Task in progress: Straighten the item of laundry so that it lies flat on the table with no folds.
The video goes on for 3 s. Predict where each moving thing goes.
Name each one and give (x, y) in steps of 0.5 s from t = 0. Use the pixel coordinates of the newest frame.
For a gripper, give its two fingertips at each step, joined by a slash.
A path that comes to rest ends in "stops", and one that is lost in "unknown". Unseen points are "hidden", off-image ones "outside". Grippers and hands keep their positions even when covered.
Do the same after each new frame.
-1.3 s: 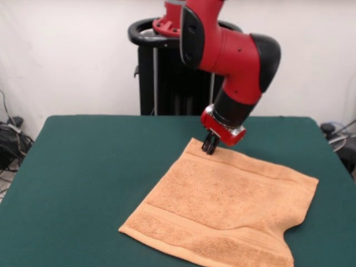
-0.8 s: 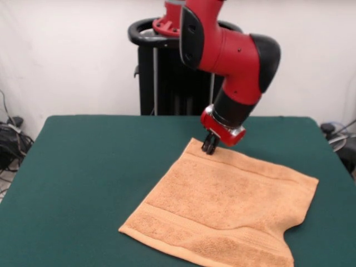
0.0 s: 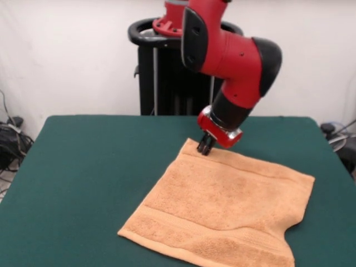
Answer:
orange towel: (222, 207) (210, 205) (206, 205) stops
gripper: (202, 152)/(202, 152) (170, 151)/(170, 151) (150, 145)/(150, 145) (145, 142)/(145, 142) (157, 135)/(157, 135) (200, 97)/(200, 97) (217, 50)/(217, 50)

